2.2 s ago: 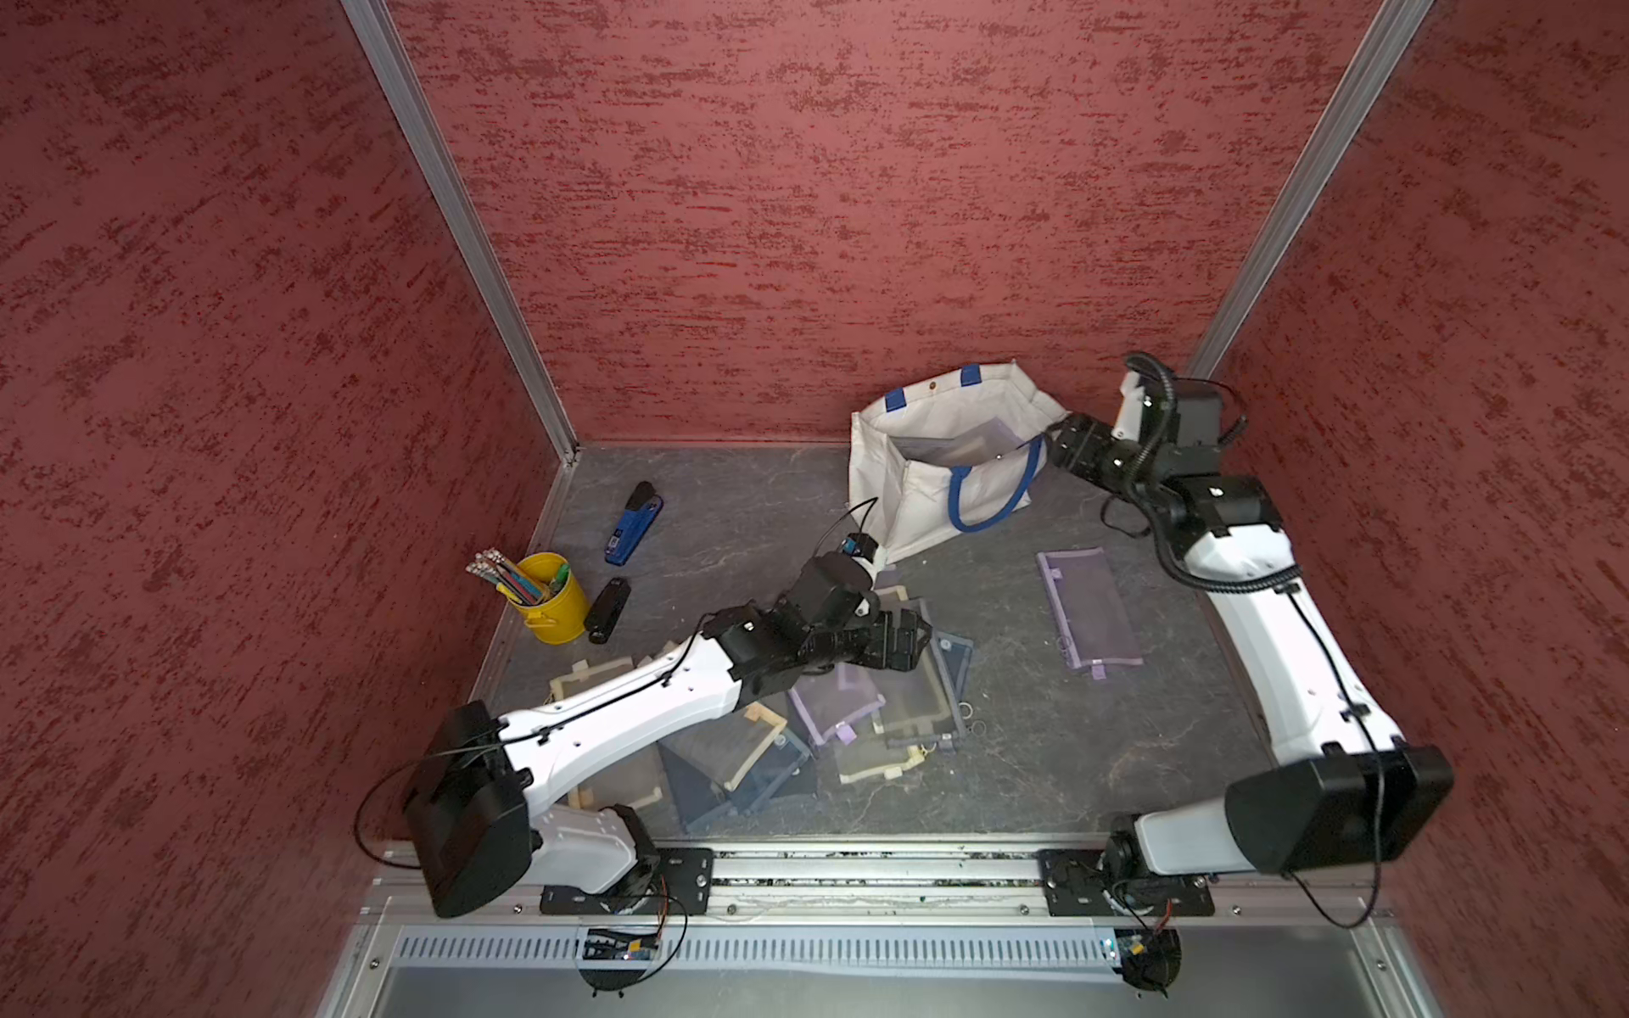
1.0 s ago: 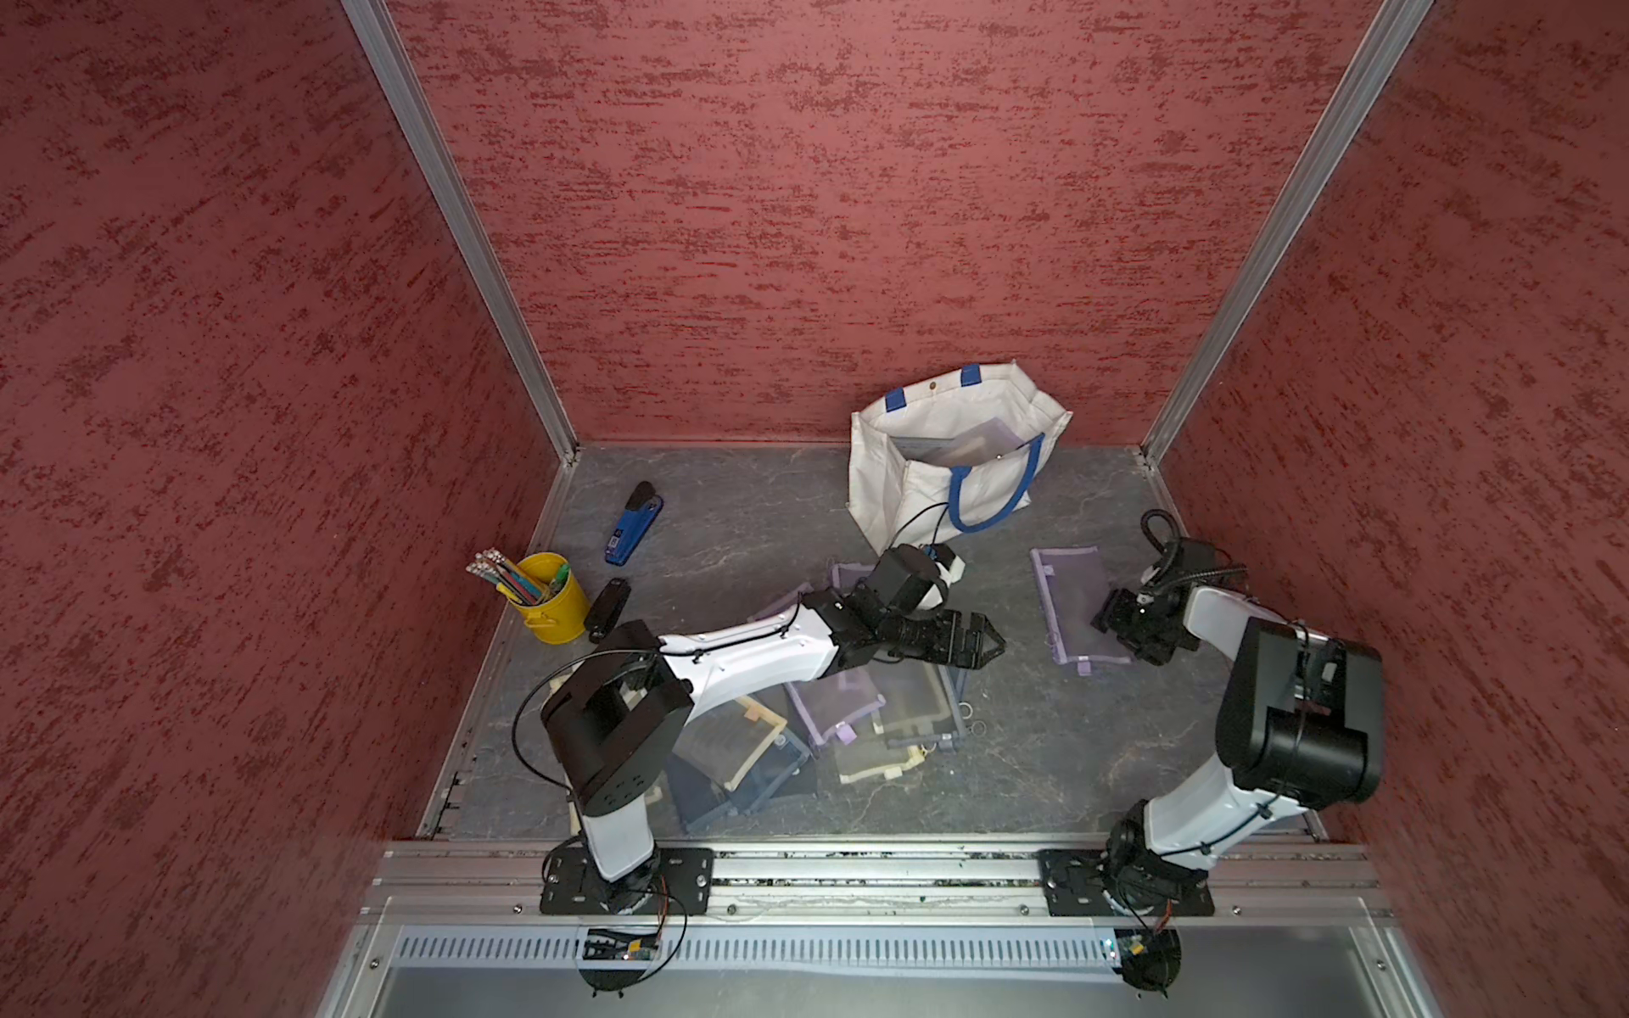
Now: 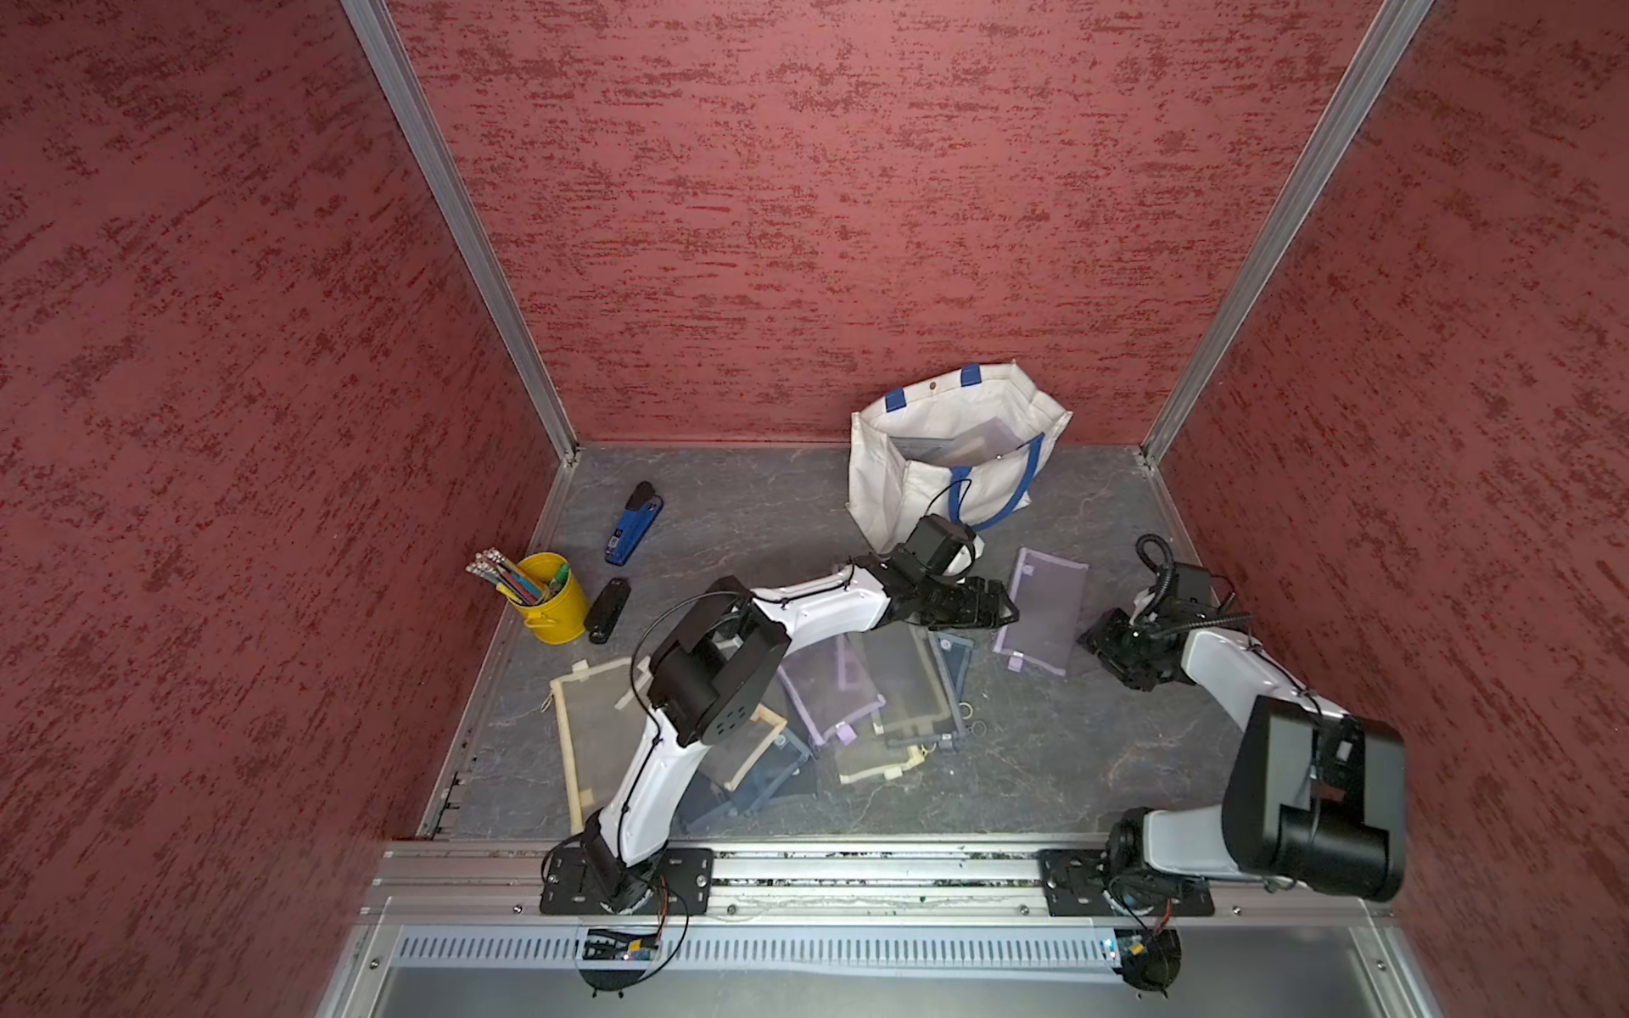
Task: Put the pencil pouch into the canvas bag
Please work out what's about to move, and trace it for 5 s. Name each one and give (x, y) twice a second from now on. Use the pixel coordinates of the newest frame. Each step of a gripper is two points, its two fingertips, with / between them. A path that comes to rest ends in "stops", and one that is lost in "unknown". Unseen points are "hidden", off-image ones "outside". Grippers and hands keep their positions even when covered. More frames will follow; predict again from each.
purple mesh pouch: (1041, 608) (1042, 607) (1045, 602) (1039, 605) (1060, 616) (1060, 549) (1044, 408) (991, 364) (972, 400) (964, 442) (962, 448)
robot's left gripper: (975, 618)/(1018, 617) (998, 619)/(1033, 615) (1009, 625)/(1026, 622) (1002, 631)/(1006, 631) (983, 621)/(998, 620) (915, 600)/(952, 598) (871, 591)/(924, 589) (839, 590)/(893, 588) (825, 588)/(879, 582) (815, 587)/(868, 578) (795, 602)/(848, 590)
robot's right gripper: (1076, 640)/(1099, 660) (1069, 609)/(1087, 629) (1051, 609)/(1063, 625) (1058, 616)/(1058, 616) (1061, 611)/(1062, 611) (1063, 552)/(1063, 552) (1046, 398)/(1046, 398) (983, 338)/(983, 338) (967, 395)/(967, 395) (958, 412)/(958, 412) (957, 398)/(980, 417)

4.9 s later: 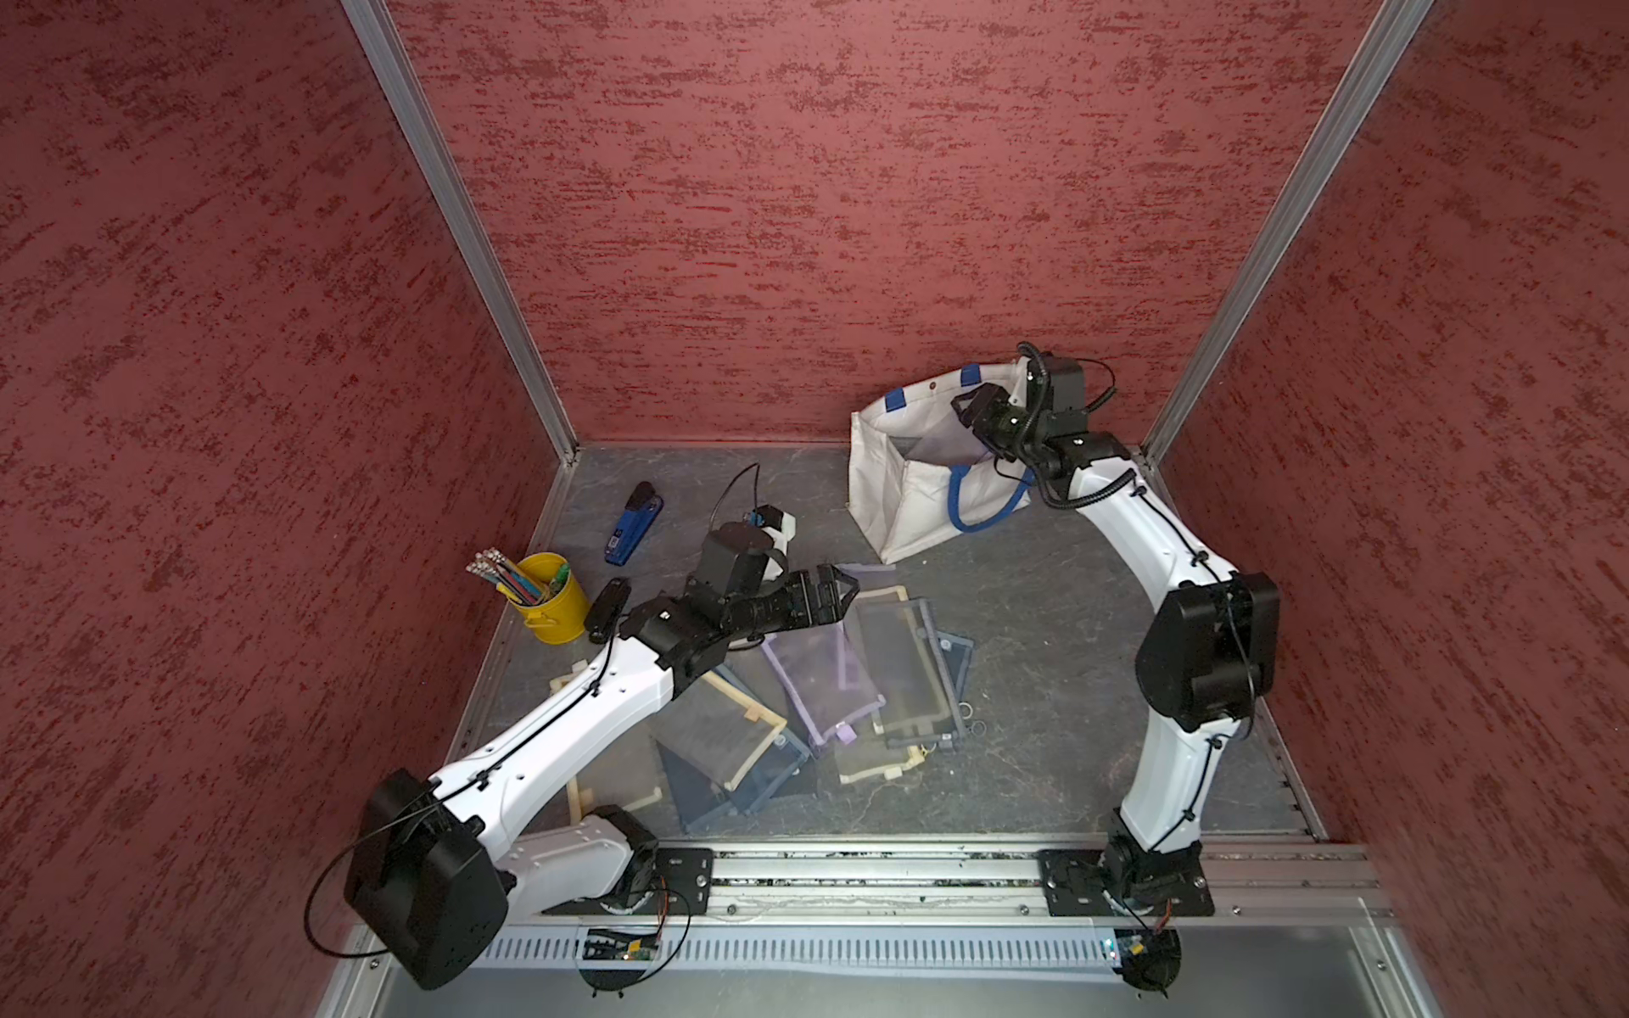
purple mesh pouch: (820, 662) (820, 662) (820, 662) (820, 662) (826, 656) (848, 580) (897, 463) (957, 375) (957, 432) (952, 451) (952, 453)
robot's left gripper: (802, 596)/(856, 586) (747, 666)/(791, 639) (761, 676)/(792, 652) (781, 680)/(803, 662) (793, 673)/(805, 665) (781, 627)/(821, 610) (814, 577)/(865, 573) (876, 550)/(934, 560) (850, 553)/(909, 561) (837, 564)/(896, 569) (818, 623)/(873, 616)
robot's right gripper: (956, 400)/(975, 419) (889, 495)/(925, 497) (832, 627)/(864, 626) (820, 633)/(845, 632) (824, 636)/(829, 636) (834, 573)/(834, 573) (945, 400)/(945, 400) (968, 352)/(968, 352) (976, 426)/(976, 426) (972, 395)/(989, 413) (968, 444)/(1016, 457)

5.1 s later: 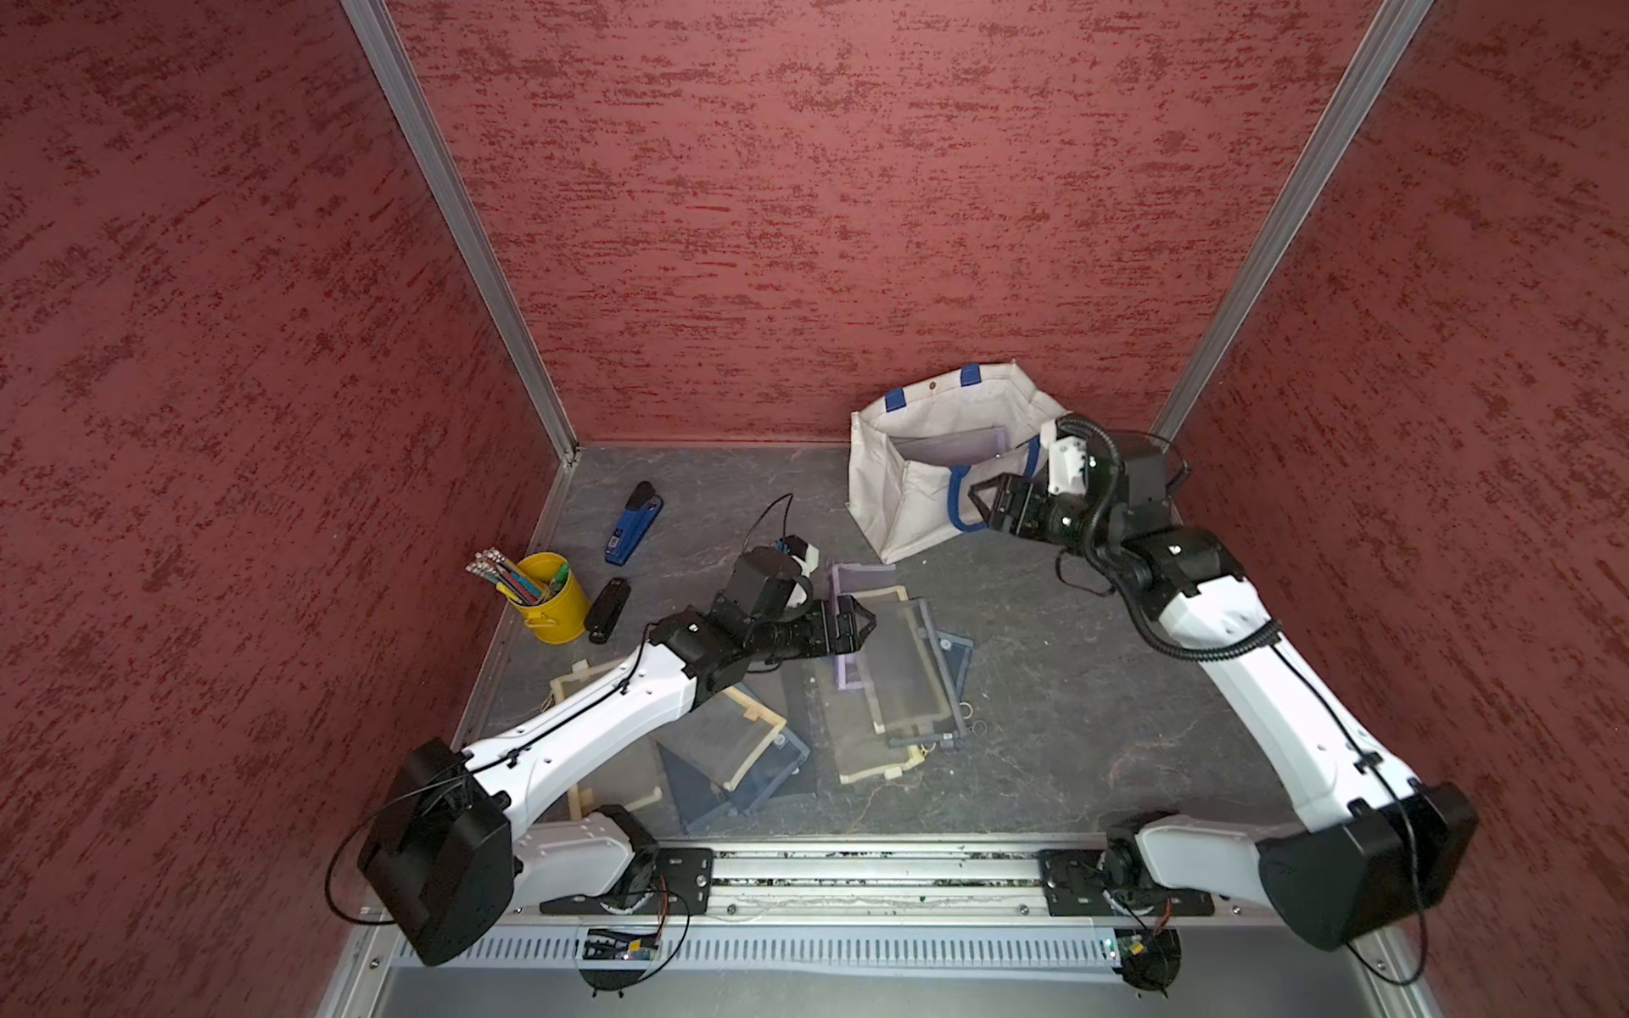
gray mesh pouch: (906, 667) (906, 667) (905, 668) (904, 669) (897, 656) (872, 593) (873, 552) (887, 540) (932, 438) (974, 352) (958, 413)
robot's left gripper: (820, 630)/(874, 622) (849, 641)/(893, 628) (868, 652)/(902, 640) (872, 658)/(897, 648) (897, 652)/(898, 651) (859, 571)/(859, 570) (863, 535)/(863, 535) (872, 525)/(872, 525) (832, 537)/(860, 521) (838, 573)/(886, 574) (823, 581)/(874, 583)
robot's right gripper: (970, 491)/(1017, 501) (939, 626)/(967, 635) (929, 644)/(952, 653) (926, 652)/(945, 661) (919, 655)/(936, 663) (921, 588)/(936, 592) (909, 533)/(918, 534) (903, 530)/(904, 530) (915, 456)/(915, 456) (986, 331)/(986, 331) (977, 395)/(977, 395)

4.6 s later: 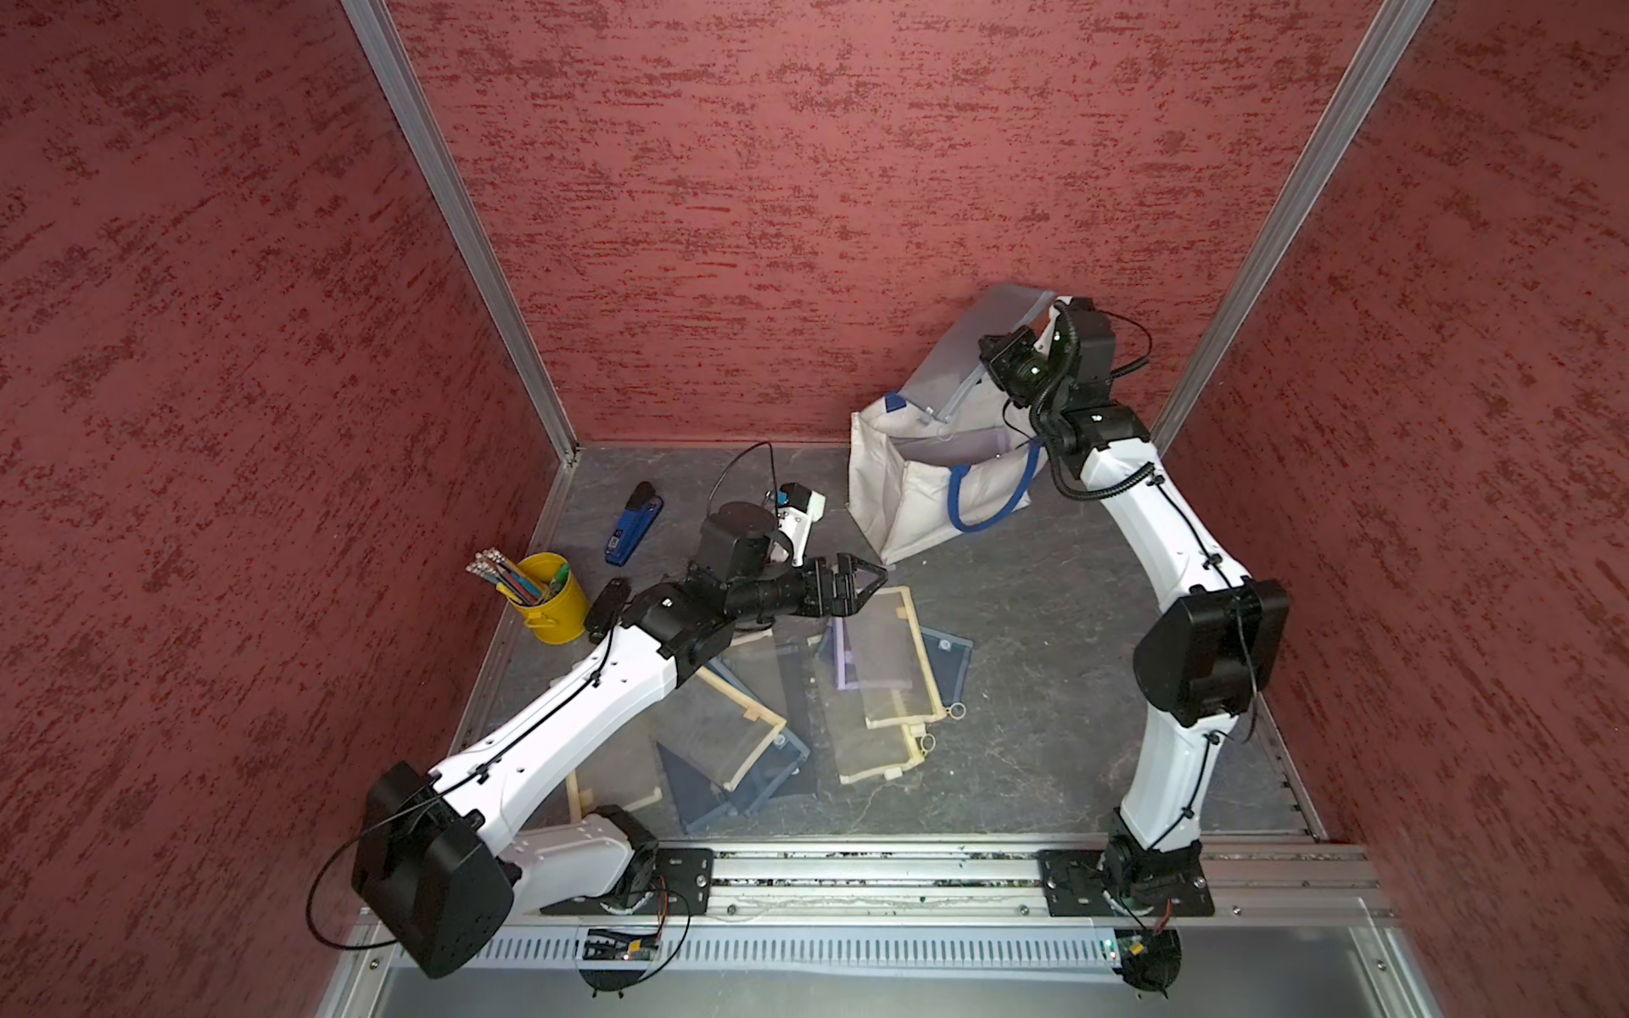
gray mesh pouch: (977, 354) (954, 423) (954, 428) (959, 432) (963, 433) (967, 433) (969, 433) stops
robot's left gripper: (835, 575)/(885, 576) (824, 581)/(874, 583) (820, 580)/(871, 580) (814, 581)/(865, 580) (808, 584)/(860, 581) (809, 586)/(861, 583) (812, 580)/(864, 578) (812, 584)/(864, 581) (817, 579)/(870, 575) (822, 581)/(876, 577) (818, 603)/(872, 597)
robot's right gripper: (989, 337)/(989, 337) (972, 402)/(973, 403) (966, 394)/(981, 415) (976, 371)/(1003, 403) (988, 390)/(1018, 420) (994, 380)/(1029, 405) (1002, 409)/(1041, 428) (1031, 367)/(1060, 380) (1013, 408)/(1030, 416) (999, 419)/(1024, 429) (1004, 377)/(1043, 386)

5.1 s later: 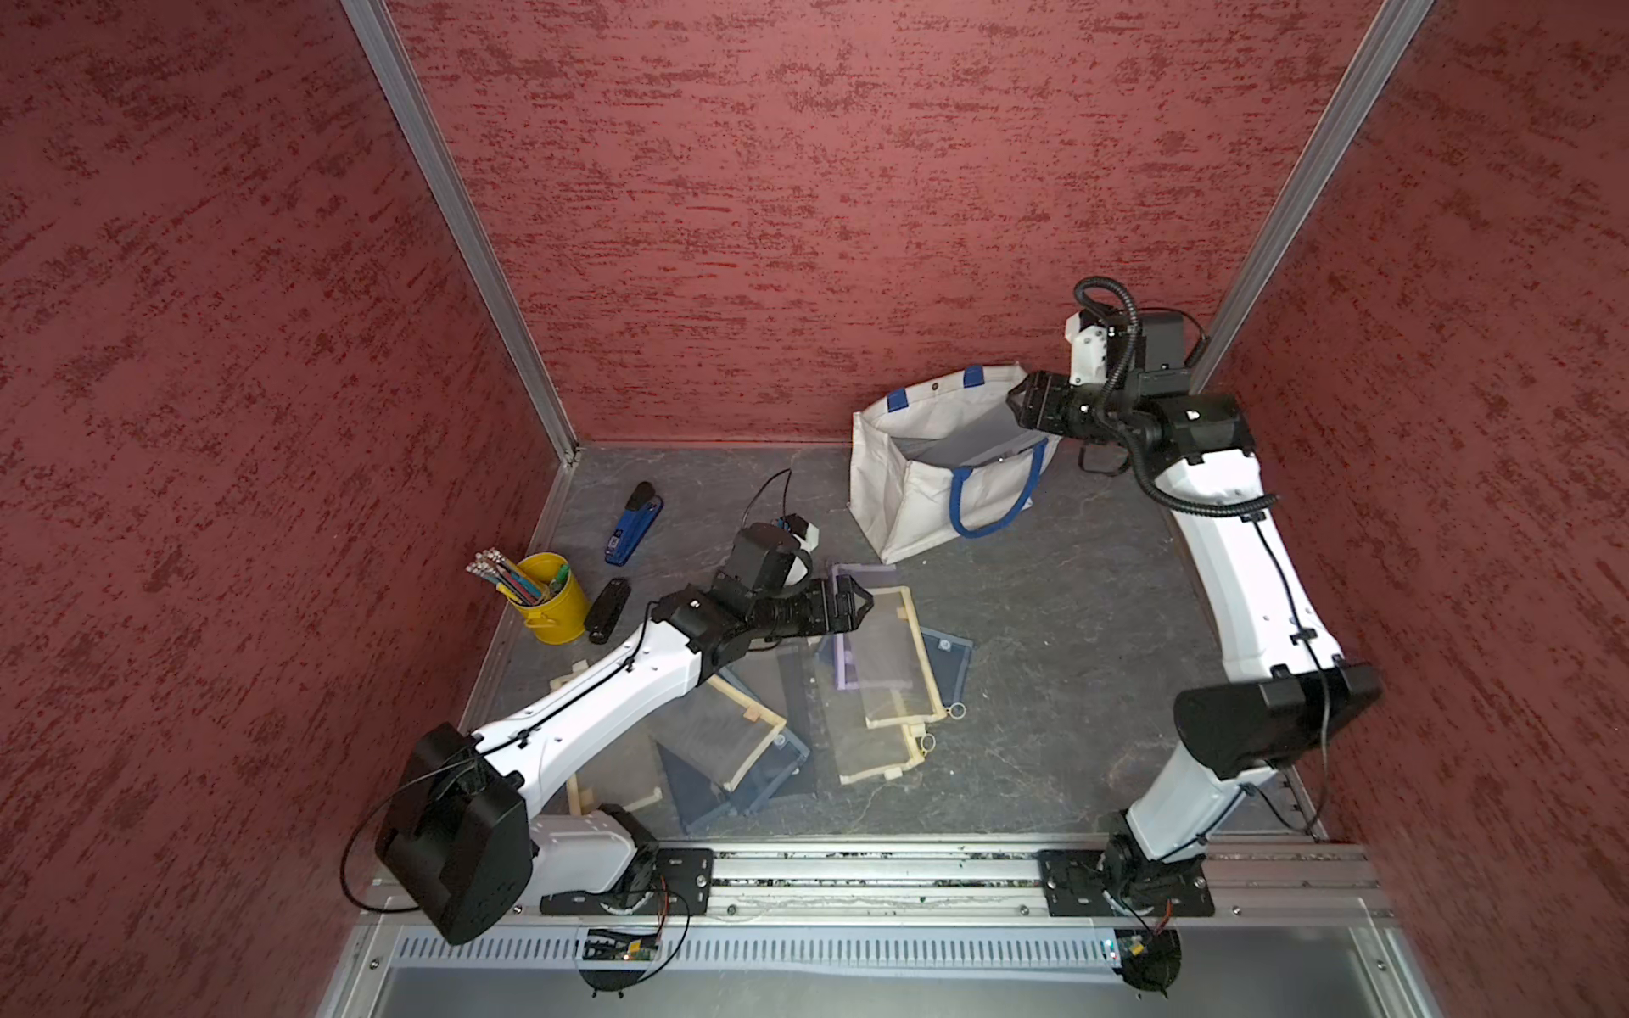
cream-edged mesh pouch: (891, 657) (891, 657) (890, 653) (886, 643) (872, 568) (881, 549) (917, 483) (960, 403) (972, 394) (962, 430) (970, 435)
robot's left gripper: (819, 608)/(872, 602) (834, 641)/(865, 633) (860, 662)/(883, 653) (887, 653)/(888, 652) (864, 571)/(864, 570) (878, 555)/(879, 555) (837, 544)/(867, 533) (820, 564)/(867, 564) (818, 566)/(867, 568) (813, 571)/(863, 571) (806, 574)/(856, 569)
robot's right gripper: (1013, 396)/(1054, 404) (942, 614)/(972, 623) (912, 636)/(935, 646) (908, 640)/(928, 650) (904, 563)/(925, 568) (891, 546)/(898, 548) (907, 458)/(908, 458) (964, 337)/(965, 338) (975, 414)/(975, 415) (961, 402)/(979, 422) (974, 387)/(1010, 409)

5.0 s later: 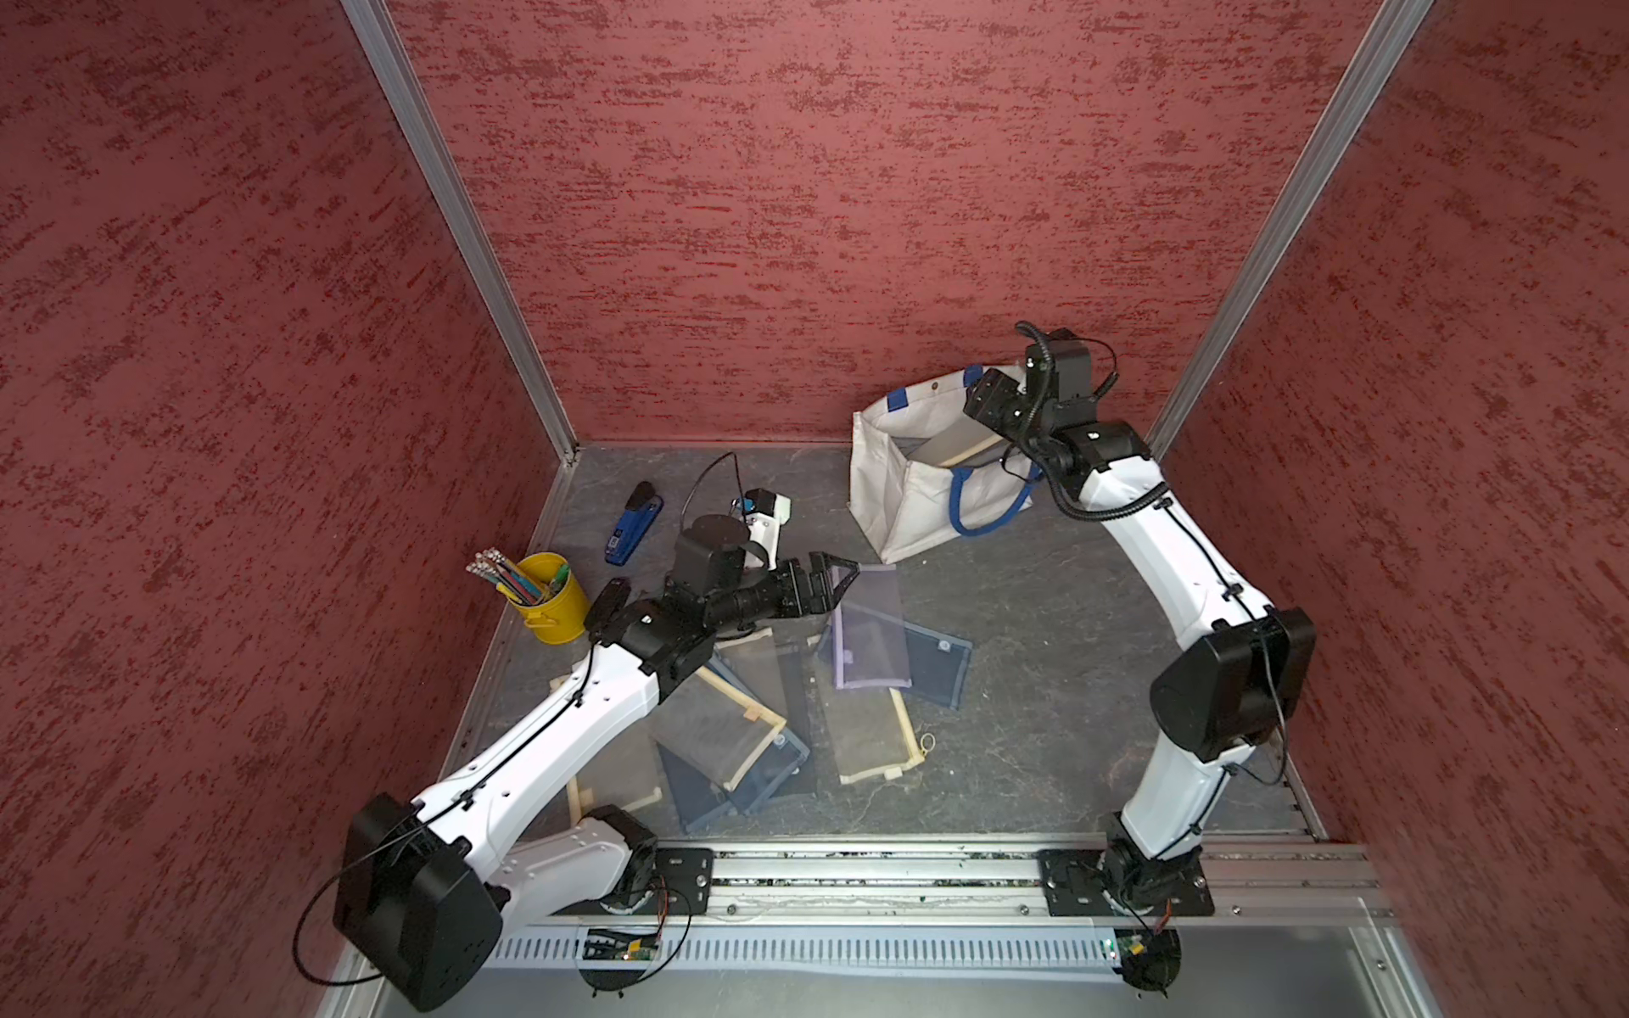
purple mesh pouch: (871, 626) (871, 626) (871, 626) (871, 626) (873, 626) (877, 622) (895, 566) (936, 442) (961, 393) (961, 410) (953, 431)
robot's left gripper: (806, 574)/(856, 569) (808, 609)/(850, 593) (838, 643)/(865, 631) (841, 639)/(866, 628) (835, 647)/(859, 636) (851, 649)/(870, 640) (840, 636)/(869, 623) (813, 595)/(864, 583) (817, 595)/(870, 590) stops
robot's right gripper: (974, 387)/(1010, 409) (931, 549)/(965, 557) (888, 615)/(915, 626) (886, 627)/(911, 639) (880, 633)/(903, 643) (876, 635)/(889, 641) (882, 606)/(882, 606) (909, 445)/(909, 445) (982, 360)/(982, 361) (967, 387)/(967, 388) (955, 402)/(957, 405)

